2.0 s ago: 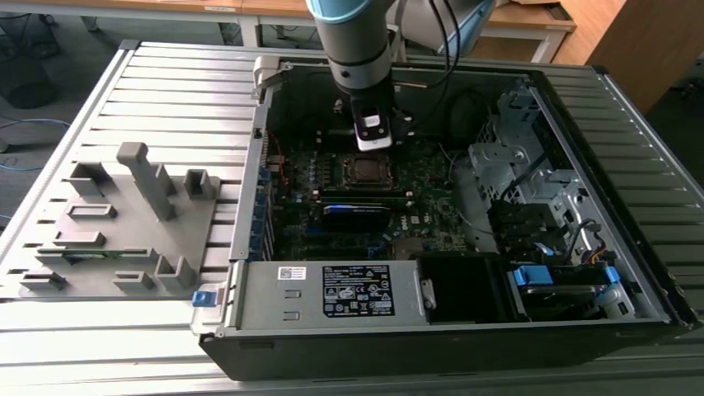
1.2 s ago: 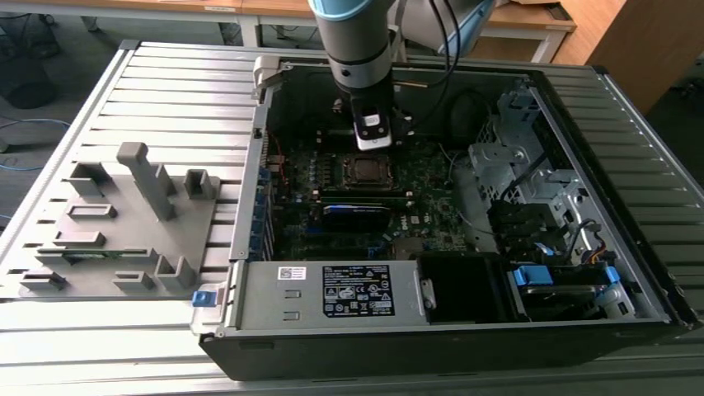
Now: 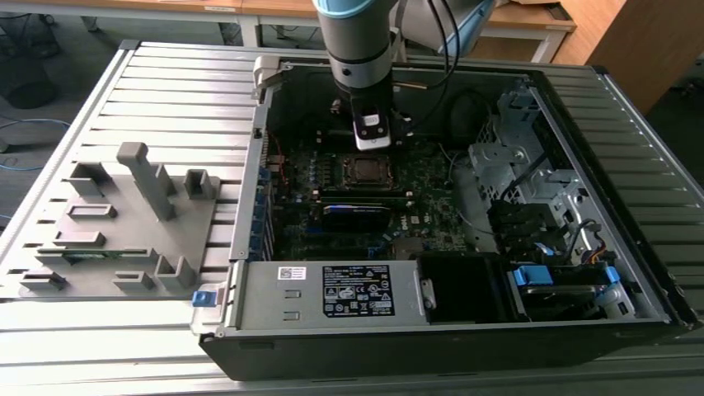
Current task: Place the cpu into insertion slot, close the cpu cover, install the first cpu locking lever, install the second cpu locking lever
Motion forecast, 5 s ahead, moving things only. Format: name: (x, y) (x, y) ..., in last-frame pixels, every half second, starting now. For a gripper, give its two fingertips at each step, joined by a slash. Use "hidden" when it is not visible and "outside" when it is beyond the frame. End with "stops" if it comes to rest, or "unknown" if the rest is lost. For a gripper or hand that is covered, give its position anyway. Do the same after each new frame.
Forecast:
gripper: (376, 147)/(376, 147) (376, 151)/(376, 150) (377, 152)/(376, 152) (377, 152)/(376, 152) (377, 152)/(376, 152) (377, 155)/(377, 155) (378, 160)/(377, 160) (376, 161)/(375, 161) stops

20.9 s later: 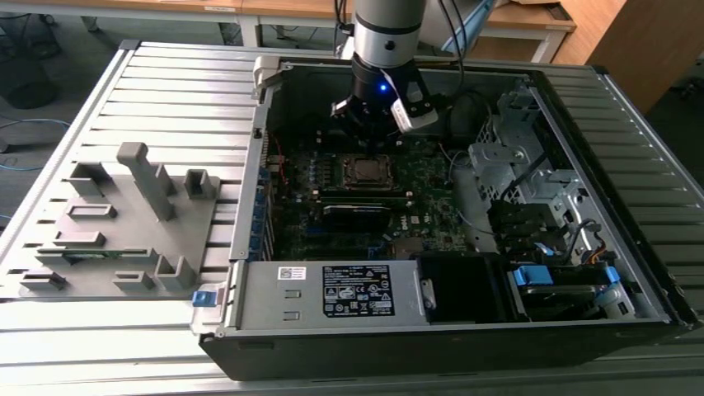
gripper: (372, 156)/(372, 156) (373, 157)/(372, 157) (373, 160)/(373, 160) (374, 163)/(373, 163) (374, 166)/(374, 166) (374, 168)/(374, 168) (375, 170)/(374, 170) (375, 172)/(374, 172) (374, 173)/(373, 173) (370, 173)/(370, 173) (367, 174)/(367, 174)

